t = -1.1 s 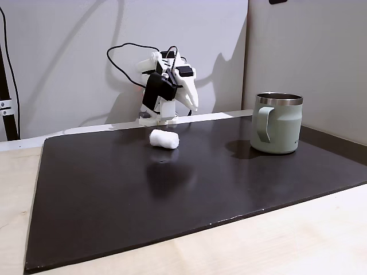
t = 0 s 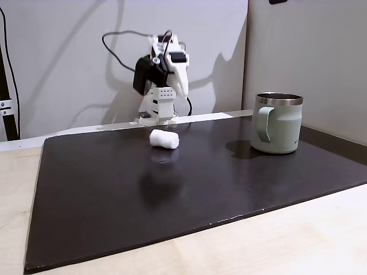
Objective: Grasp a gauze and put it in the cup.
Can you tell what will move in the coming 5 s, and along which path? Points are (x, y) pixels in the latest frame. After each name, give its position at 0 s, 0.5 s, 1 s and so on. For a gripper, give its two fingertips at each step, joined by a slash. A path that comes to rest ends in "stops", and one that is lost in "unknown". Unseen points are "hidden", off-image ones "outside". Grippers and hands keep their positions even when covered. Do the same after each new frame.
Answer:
white gauze roll: (165, 139) (165, 139) (165, 139) (165, 139) (165, 139) (165, 136) (169, 105) (199, 79) (245, 71) (275, 76) (280, 80)
white robot gripper: (186, 97)/(183, 97) (177, 99)/(175, 98) (170, 105)/(169, 103) (167, 124)/(166, 121) (165, 141)/(164, 138) (164, 143)/(163, 140) (168, 112)/(167, 110) (199, 86)/(195, 86) (247, 77)/(239, 78) (280, 81)/(270, 84) (285, 85)/(274, 87)

